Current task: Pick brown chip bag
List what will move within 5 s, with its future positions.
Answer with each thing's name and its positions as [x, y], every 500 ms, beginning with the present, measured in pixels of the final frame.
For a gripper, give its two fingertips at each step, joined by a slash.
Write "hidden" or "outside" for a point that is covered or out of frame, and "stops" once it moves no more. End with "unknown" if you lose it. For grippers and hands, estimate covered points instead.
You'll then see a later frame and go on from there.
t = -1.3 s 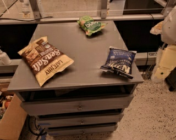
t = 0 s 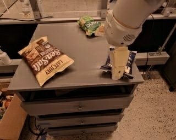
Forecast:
brown chip bag: [45, 60] [45, 60] [45, 60] [45, 60] [45, 60] [45, 60] [45, 60] [45, 60] [44, 60] [41, 57] [40, 56]
robot gripper: [95, 34]/[116, 79] [88, 33]/[109, 77] [66, 30]/[93, 72] [41, 30]/[72, 70] [30, 39]/[61, 76] [32, 40]/[57, 76] [38, 37]/[57, 73] [45, 37]/[60, 71] [49, 41]/[60, 69] [53, 50]/[58, 64] [55, 54]/[58, 62]

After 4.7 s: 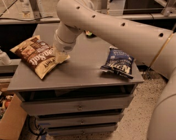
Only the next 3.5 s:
brown chip bag: [39, 56] [41, 56] [41, 55] [42, 52] [45, 49] [52, 41] [64, 28] [70, 20]
robot gripper: [54, 53]/[58, 62] [55, 54]/[58, 61] [55, 53]/[58, 59] [53, 46]/[55, 52] [50, 39]/[52, 44] [57, 27]/[59, 31] outside outside

